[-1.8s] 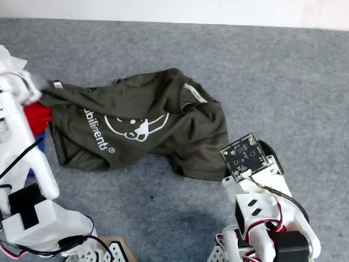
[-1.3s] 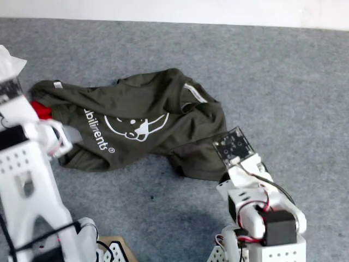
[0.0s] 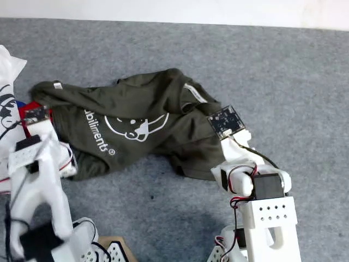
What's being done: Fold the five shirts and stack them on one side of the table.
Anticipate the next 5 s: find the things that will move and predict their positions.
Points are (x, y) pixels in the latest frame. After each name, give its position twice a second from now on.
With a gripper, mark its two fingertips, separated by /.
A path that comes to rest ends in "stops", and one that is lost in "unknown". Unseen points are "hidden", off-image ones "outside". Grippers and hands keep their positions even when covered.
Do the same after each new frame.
left gripper: (73, 170)/(67, 170) (62, 187)/(55, 186) (72, 180)/(65, 179) (78, 169)/(71, 168) (84, 167)/(77, 167) (87, 170)/(81, 170) stops
right gripper: (219, 163)/(248, 149) (219, 163)/(248, 149) (222, 163)/(251, 150) (239, 163)/(270, 159) (226, 172)/(254, 165) (219, 177)/(246, 167) (213, 181)/(240, 168) (212, 180)/(238, 168) (211, 178)/(237, 168) (210, 176)/(236, 168) (214, 175)/(233, 169)

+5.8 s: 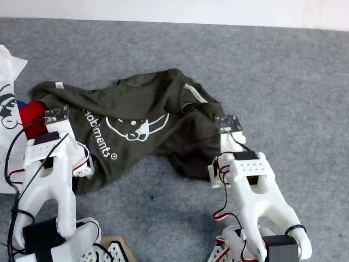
olive green printed T-shirt: (136, 128) (137, 127) (137, 127) (137, 126) (137, 126) (137, 126) (137, 126) (136, 126) (134, 124) (127, 126) (124, 128)
left gripper: (88, 171)/(82, 171) (88, 172)/(82, 172) (88, 172)/(82, 172) (92, 170)/(85, 170) (83, 171)/(76, 170) (91, 173)/(71, 173) (100, 188)/(77, 184) (87, 187)/(81, 186) (75, 169)/(68, 169) (52, 147)/(46, 148) (51, 146)/(45, 146)
right gripper: (219, 175)/(230, 172) (226, 171)/(233, 170) (231, 168)/(237, 167) (234, 162)/(240, 162) (234, 162)/(240, 161) (234, 162)/(240, 161) (234, 162)/(240, 161) (234, 162)/(240, 161) (234, 162)/(242, 161) (231, 152)/(251, 149) (187, 178)/(209, 165)

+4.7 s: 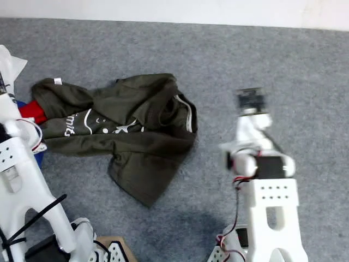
olive green printed T-shirt: (124, 127) (124, 128) (124, 128) (123, 129) (123, 129) (123, 127) (124, 125) (126, 118) (130, 107) (133, 110) (139, 111)
left gripper: (43, 139)/(37, 139) (56, 151)/(50, 151) (59, 153)/(53, 153) (49, 155)/(43, 156) (44, 159)/(38, 159) (54, 153)/(48, 154) (64, 147)/(58, 148) (62, 129)/(56, 129) (44, 92)/(37, 93) (25, 67)/(18, 69) (11, 42)/(3, 46)
right gripper: (229, 148)/(255, 144) (159, 198)/(178, 179) (146, 210)/(159, 186) (146, 208)/(158, 188) (149, 205)/(154, 196) (156, 189)/(161, 182) (164, 172)/(169, 167) (183, 149)/(188, 145) (219, 115)/(225, 112) (254, 99)/(262, 96) (287, 86)/(297, 82)

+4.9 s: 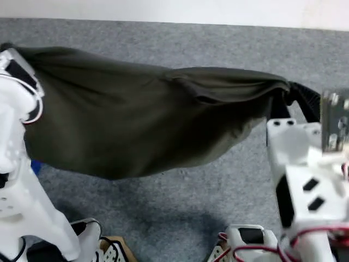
olive green printed T-shirt: (135, 114) (152, 100) (169, 87) (163, 102) (150, 96) (146, 99) (142, 121) (140, 128) (138, 129) (137, 132) (137, 134)
left gripper: (11, 47)/(3, 50) (9, 25)/(2, 28) (8, 2)/(0, 7) (24, 10)/(16, 14) (47, 15)/(39, 19) (55, 27)/(48, 31) (72, 71)/(65, 73) (80, 123)/(73, 123) (63, 131)/(57, 132) (69, 133)/(57, 136) (80, 127)/(59, 133)
right gripper: (281, 86)/(291, 83) (309, 83)/(320, 80) (337, 79)/(348, 76) (303, 69)/(315, 67) (260, 32)/(269, 30) (239, 44)/(247, 43) (210, 98)/(217, 97) (202, 134)/(208, 132) (203, 154)/(209, 151) (197, 172)/(206, 168) (194, 159)/(210, 153)

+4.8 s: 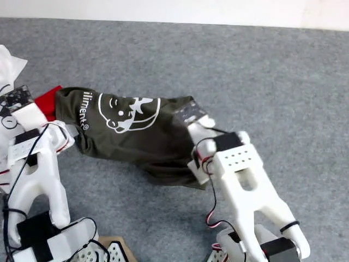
olive green printed T-shirt: (137, 134) (137, 135) (136, 135) (136, 135) (136, 134) (139, 130) (141, 127) stops
left gripper: (79, 133)/(59, 140) (83, 119)/(60, 123) (85, 107)/(61, 109) (79, 106)/(65, 107) (77, 105)/(69, 106) (79, 102)/(72, 103) (88, 91)/(69, 95) (89, 77)/(57, 83) (97, 83)/(57, 88) (113, 117)/(72, 120) (118, 134)/(78, 140)
right gripper: (196, 171)/(210, 164) (191, 141)/(210, 135) (186, 114)/(207, 108) (182, 106)/(194, 102) (185, 103)/(191, 101) (193, 98)/(199, 96) (196, 95)/(210, 93) (202, 107)/(225, 104) (201, 136)/(228, 130) (190, 176)/(215, 161) (188, 184)/(213, 166)

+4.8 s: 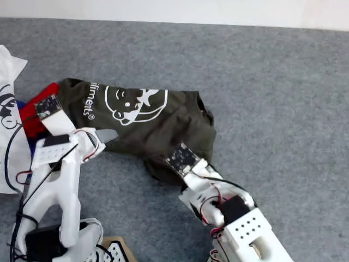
olive green printed T-shirt: (141, 127) (141, 127) (141, 127) (141, 127) (141, 127) (141, 127) (141, 127) (139, 123) (136, 120) stops
right gripper: (185, 186)/(209, 165) (193, 182)/(219, 168) (193, 186)/(218, 172) (191, 185)/(215, 172) (191, 183)/(212, 172) (191, 182)/(206, 174) (193, 181)/(200, 177) (197, 156)/(204, 154) (195, 132)/(201, 130) (194, 118)/(203, 116) (194, 119)/(209, 117)

